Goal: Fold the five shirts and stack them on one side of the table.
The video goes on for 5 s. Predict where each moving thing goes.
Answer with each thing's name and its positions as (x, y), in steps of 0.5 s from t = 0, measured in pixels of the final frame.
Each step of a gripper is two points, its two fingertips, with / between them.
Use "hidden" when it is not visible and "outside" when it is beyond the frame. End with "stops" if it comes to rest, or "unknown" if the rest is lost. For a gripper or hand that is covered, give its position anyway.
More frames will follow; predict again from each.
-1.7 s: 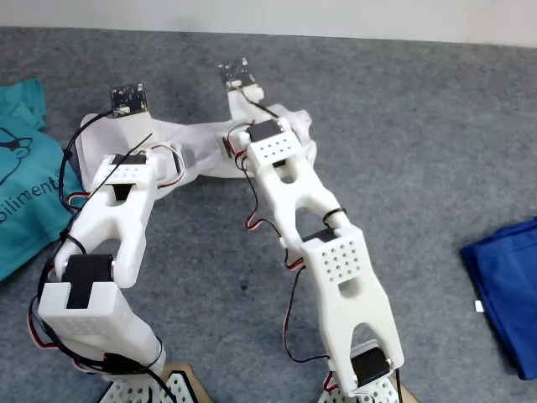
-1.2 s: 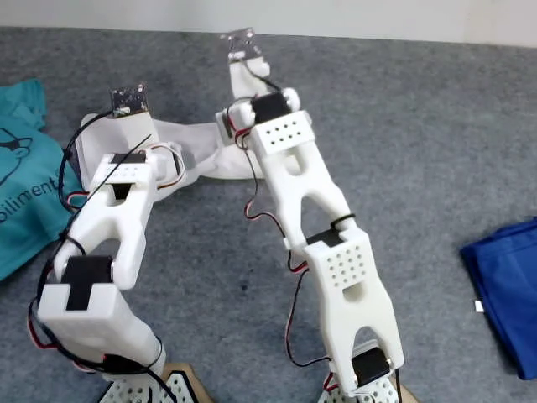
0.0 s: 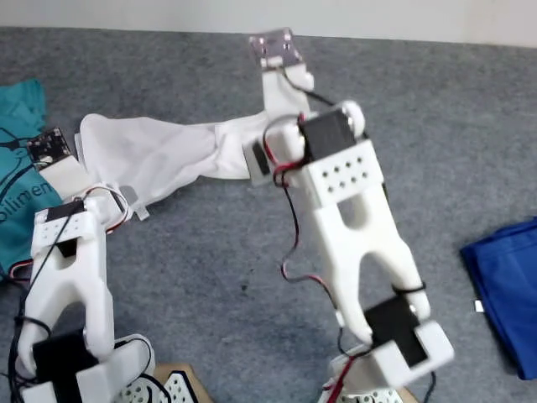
left gripper: (133, 195)/(111, 208) (133, 189)/(116, 208) (121, 185)/(112, 196) (110, 170)/(105, 175) (105, 150)/(100, 155) (102, 152)/(97, 157) (91, 111)/(86, 118) (105, 102)/(85, 123) (104, 159)/(94, 171) (100, 199)/(94, 205) (92, 208)/(84, 217)
right gripper: (259, 176)/(285, 167) (259, 196)/(284, 185) (259, 203)/(284, 192) (259, 202)/(284, 191) (254, 207)/(277, 195) (225, 231)/(243, 215) (174, 224)/(190, 209) (154, 184)/(169, 171) (181, 201)/(197, 186) (214, 201)/(232, 187) (251, 177)/(272, 167)

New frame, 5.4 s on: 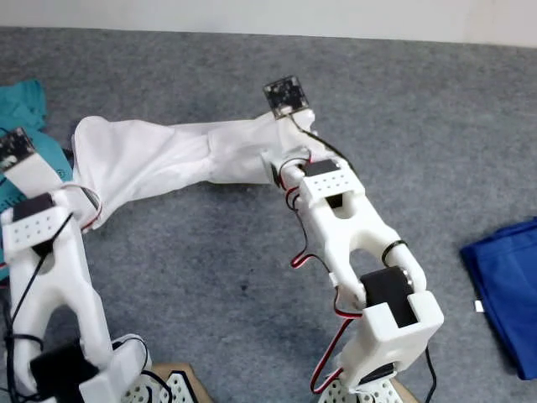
left gripper: (96, 202)/(79, 223) (102, 213)/(86, 233) (111, 197)/(95, 222) (117, 206)/(101, 229) (118, 207)/(102, 231) (120, 209)/(106, 233) (120, 216)/(111, 233) (113, 219)/(108, 226) (106, 187)/(101, 193) (105, 172)/(100, 177) (108, 174)/(103, 180)
right gripper: (268, 163)/(291, 155) (245, 191)/(266, 178) (234, 199)/(253, 184) (234, 199)/(253, 184) (234, 200)/(253, 184) (234, 201)/(253, 185) (234, 201)/(253, 185) (234, 201)/(253, 185) (234, 201)/(253, 185) (214, 213)/(231, 197) (197, 202)/(210, 189)

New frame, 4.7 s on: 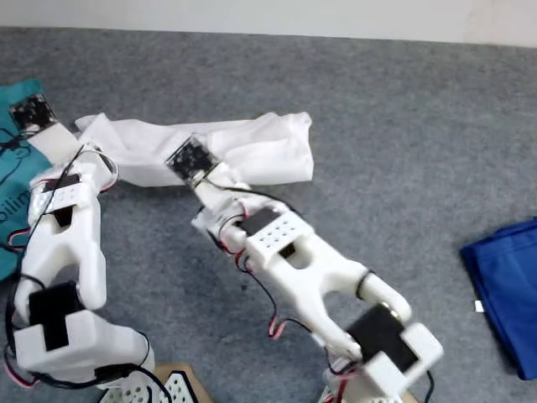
white shirt: (192, 151) (191, 147) (190, 142) (190, 137) (189, 138) (187, 140) (188, 140) (189, 140) (189, 140) (204, 137) (203, 137)
left gripper: (107, 173)/(102, 179) (109, 175)/(104, 181) (112, 177)/(107, 183) (113, 179)/(108, 185) (118, 180)/(108, 189) (110, 169)/(92, 189) (104, 154)/(84, 180) (108, 142)/(87, 166) (111, 133)/(95, 153) (130, 110)/(123, 118) (127, 102)/(121, 107)
right gripper: (201, 221)/(216, 205) (194, 189)/(206, 178) (187, 158)/(196, 151) (195, 131)/(202, 127) (194, 140)/(208, 130) (190, 155)/(209, 140) (194, 159)/(213, 144) (194, 162)/(212, 146) (193, 164)/(212, 148) (249, 144)/(271, 132) (288, 140)/(311, 133)

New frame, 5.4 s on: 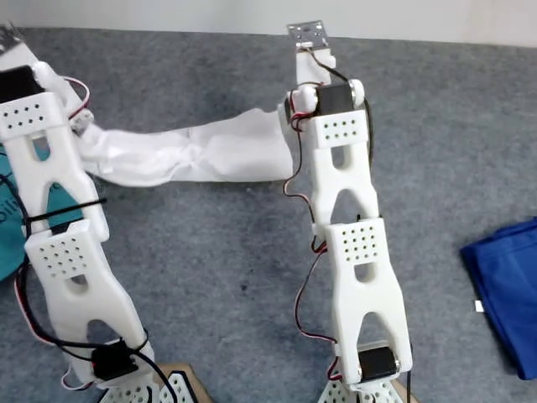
white shirt: (185, 152) (188, 155) (193, 162) (198, 168) (202, 173) (204, 173) (202, 174) stops
left gripper: (86, 133)/(80, 138) (93, 149)/(87, 154) (89, 148)/(83, 153) (85, 147)/(79, 152) (96, 144)/(90, 149) (107, 143)/(102, 148) (114, 149)/(108, 154) (121, 164)/(115, 169) (134, 165)/(128, 170) stops
right gripper: (287, 140)/(311, 135) (198, 152)/(216, 142) (215, 144)/(235, 134) (232, 136)/(254, 127) (321, 112)/(348, 109) (289, 139)/(314, 131) (279, 224)/(301, 212) (270, 235)/(291, 222) (266, 239)/(286, 227) (268, 238)/(283, 228) (269, 231)/(277, 227)

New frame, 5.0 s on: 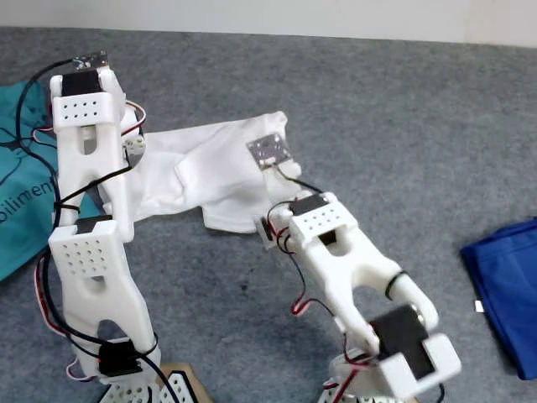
white shirt: (200, 175) (194, 169) (190, 164) stops
right gripper: (269, 231)/(277, 227) (258, 187)/(265, 184) (244, 151)/(252, 148) (237, 149)/(258, 140) (243, 144)/(267, 133) (233, 186)/(253, 180) (225, 185)/(244, 176) (216, 184)/(235, 173) (208, 183)/(227, 170) (206, 184)/(223, 171) (203, 184)/(219, 171)

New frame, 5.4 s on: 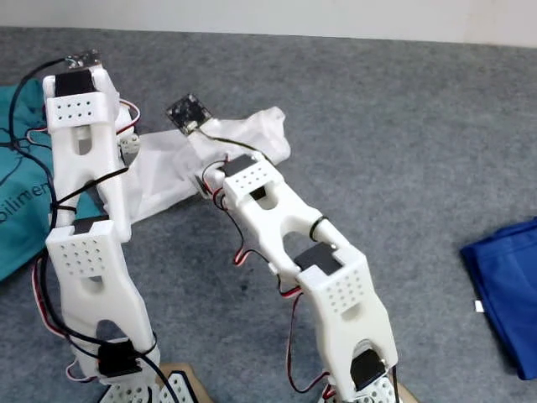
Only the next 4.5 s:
white shirt: (188, 163) (213, 154) (229, 148) (239, 145) stops
left gripper: (130, 165)/(124, 170) (187, 142)/(181, 145) (249, 145)/(242, 147) (288, 146)/(262, 138) (274, 125)/(239, 120) (228, 125)/(190, 138) (225, 135)/(190, 146) (222, 139)/(188, 150) stops
right gripper: (201, 185)/(216, 171) (294, 147)/(319, 138) (330, 184)/(356, 177) (339, 197)/(364, 189) (335, 198)/(361, 190) (316, 181)/(342, 175) (263, 139)/(288, 132) (240, 118)/(263, 110) (238, 121)/(259, 113) (239, 127)/(257, 118)

